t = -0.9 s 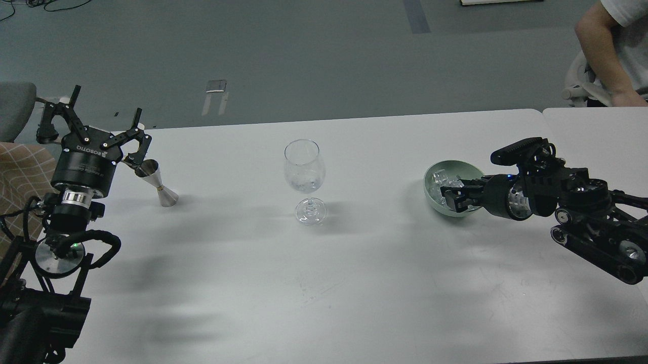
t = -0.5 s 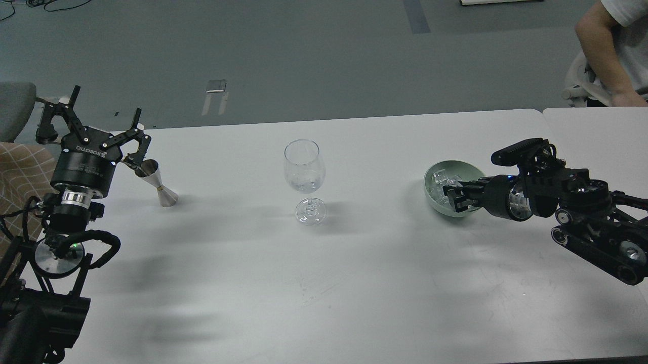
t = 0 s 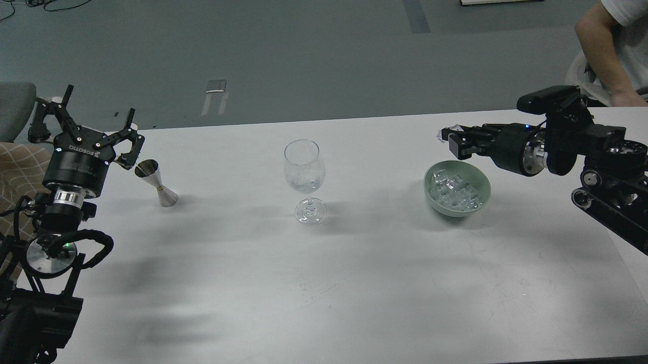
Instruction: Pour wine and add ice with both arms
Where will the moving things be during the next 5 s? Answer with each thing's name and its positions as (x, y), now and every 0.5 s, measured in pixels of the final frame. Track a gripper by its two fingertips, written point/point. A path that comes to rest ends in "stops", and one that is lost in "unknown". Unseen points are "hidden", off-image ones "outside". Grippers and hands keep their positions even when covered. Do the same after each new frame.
clear ice cube: (447, 133) (364, 132) (286, 131) (284, 139) (285, 141) (300, 177) (303, 183) stops
robot's left gripper: (70, 88)/(127, 109) (66, 87)/(125, 109) (66, 88)/(124, 109) (66, 87)/(124, 109) (65, 87)/(123, 108) (65, 87)/(123, 109) (62, 85)/(120, 107) (66, 89)/(123, 111) (65, 83)/(124, 105) (74, 80)/(132, 102) (76, 76)/(133, 99)
robot's right gripper: (445, 140)/(453, 138) (349, 109)/(355, 107) (286, 134)/(292, 131) (283, 144)/(289, 141) (283, 145)/(292, 141) (284, 145)/(297, 139) (284, 145)/(311, 132) (290, 35)/(329, 38) outside outside/(465, 7) outside/(451, 30)

